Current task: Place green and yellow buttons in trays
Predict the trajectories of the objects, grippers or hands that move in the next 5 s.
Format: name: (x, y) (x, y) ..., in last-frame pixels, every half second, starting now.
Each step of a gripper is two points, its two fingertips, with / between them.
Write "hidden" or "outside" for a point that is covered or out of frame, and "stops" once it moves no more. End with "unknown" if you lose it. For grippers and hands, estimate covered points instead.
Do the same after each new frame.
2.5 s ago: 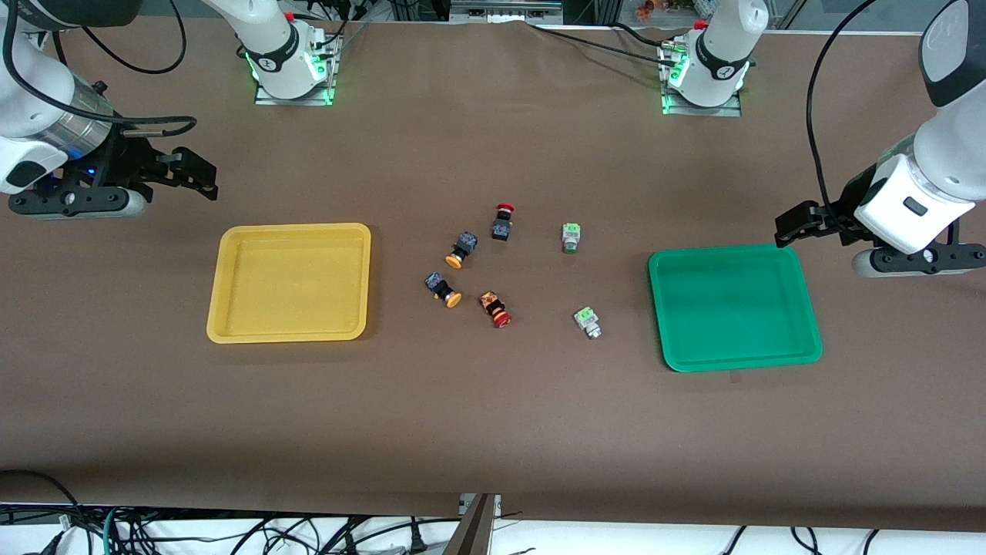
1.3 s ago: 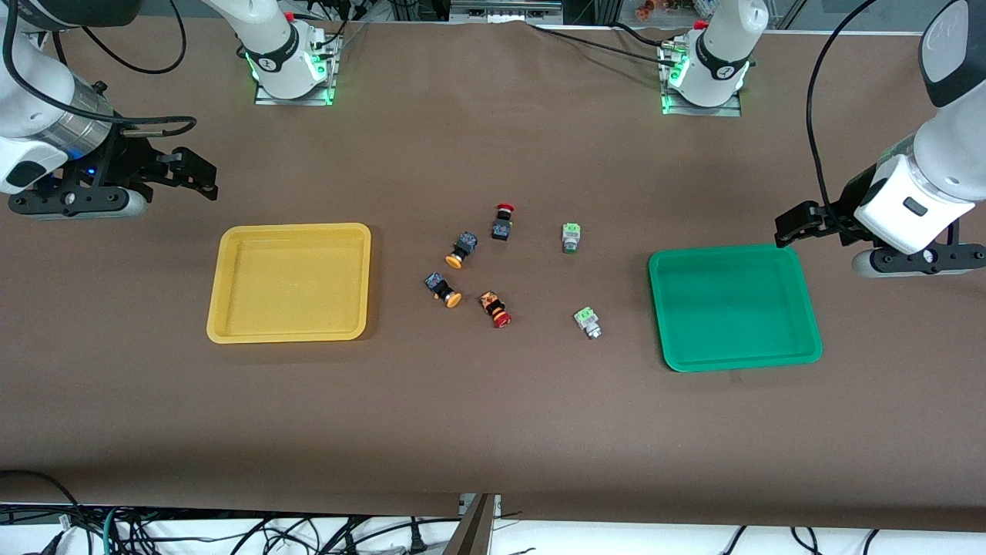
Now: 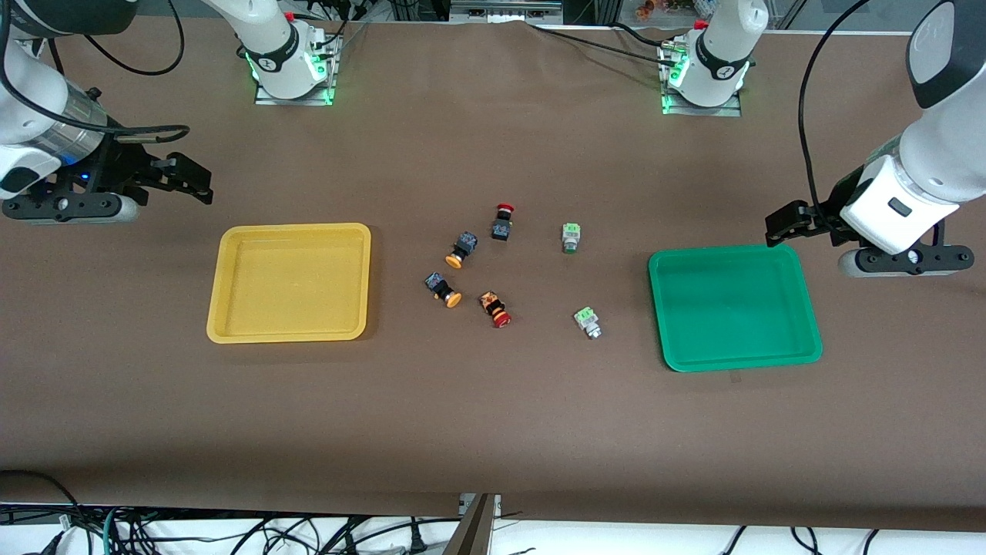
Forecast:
green button: (570, 237) (570, 237) (570, 237) (570, 237) (570, 237) (570, 237) hidden hidden hidden hidden (760, 282)
robot's left gripper: (768, 240)/(828, 239) (702, 254)/(759, 256) (626, 275)/(676, 277) (589, 270)/(632, 273) (567, 258)/(608, 260) (560, 241)/(599, 241) (555, 234)/(592, 236) (561, 234)/(578, 235) (589, 262)/(607, 262) (701, 292)/(719, 293) (744, 284)/(760, 284)
robot's right gripper: (149, 201)/(207, 200) (135, 201)/(194, 201) (122, 202)/(181, 203) (122, 202)/(181, 203) (118, 202)/(178, 204) (116, 202)/(176, 204) (121, 204)/(180, 205) (161, 212)/(219, 210) (279, 264)/(327, 256) (384, 289)/(426, 285) (435, 288)/(474, 283)

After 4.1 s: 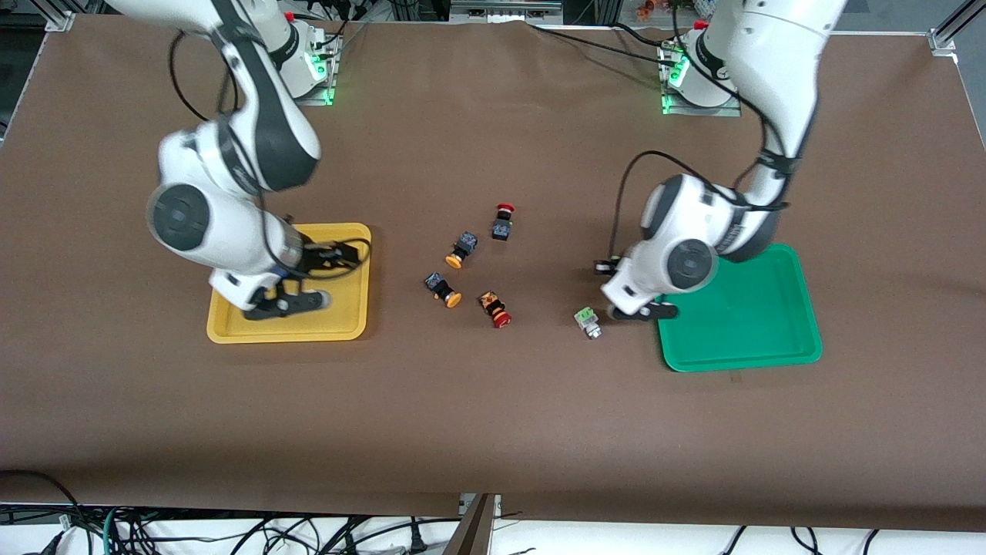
green button: (587, 322) (587, 322) (587, 322) (587, 322) (587, 322) (587, 322) (587, 322) (590, 322) (615, 324) (641, 326) (667, 314)
yellow button: (442, 288) (442, 288) (442, 288) (442, 288) hidden hidden hidden hidden hidden (299, 304) (299, 304)
robot's left gripper: (605, 268)/(622, 268) (716, 293)/(733, 294) (747, 282)/(764, 282) (754, 284)/(771, 284) (741, 297)/(775, 296) (662, 309)/(697, 303) (593, 323)/(630, 307) (570, 326)/(604, 308) (571, 322)/(590, 312) (589, 322)/(606, 316) (679, 313)/(696, 313)
robot's right gripper: (304, 273)/(350, 266) (399, 289)/(441, 285) (433, 290)/(472, 285) (423, 296)/(463, 290) (423, 297)/(449, 293) (403, 305)/(420, 303) (297, 319)/(315, 313) (273, 300)/(290, 295) (282, 295)/(311, 289) (342, 275)/(371, 276) (396, 251)/(425, 259)

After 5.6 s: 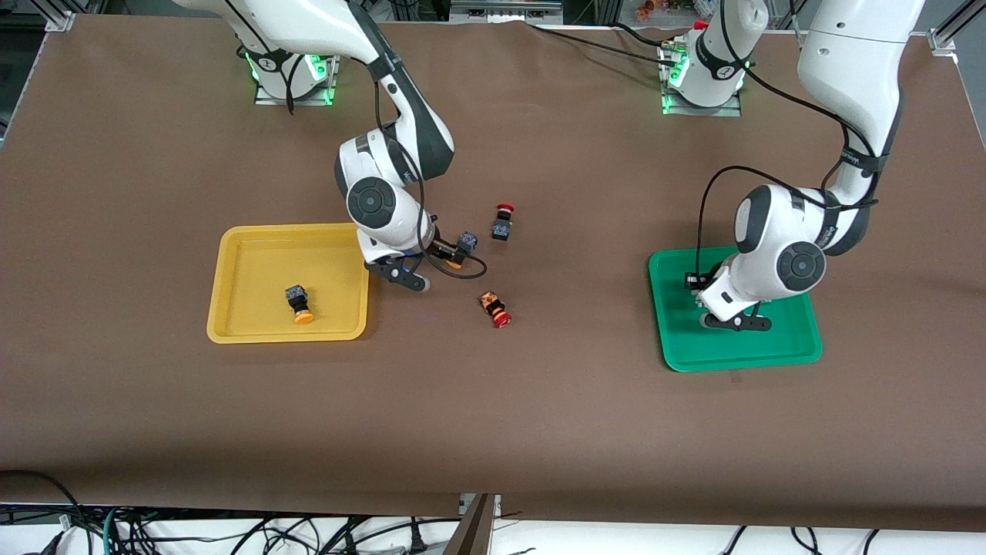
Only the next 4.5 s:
yellow button: (461, 250) (461, 250) (461, 250) hidden hidden hidden (330, 282) stops
robot's left gripper: (689, 286)/(706, 287) (681, 288)/(712, 290) (698, 302)/(743, 306) (762, 322)/(814, 324) (814, 256)/(873, 257) (813, 213)/(871, 210) (808, 216)/(865, 213) (808, 219)/(865, 217) (811, 220)/(869, 218) (812, 225)/(871, 223)
robot's right gripper: (420, 244)/(453, 258) (449, 243)/(478, 259) (458, 244)/(480, 254) (418, 258)/(435, 262) (322, 275)/(341, 275) (312, 273)/(344, 273) (314, 279)/(356, 278) (267, 248)/(315, 242) (212, 233)/(264, 226) (181, 212)/(238, 202)

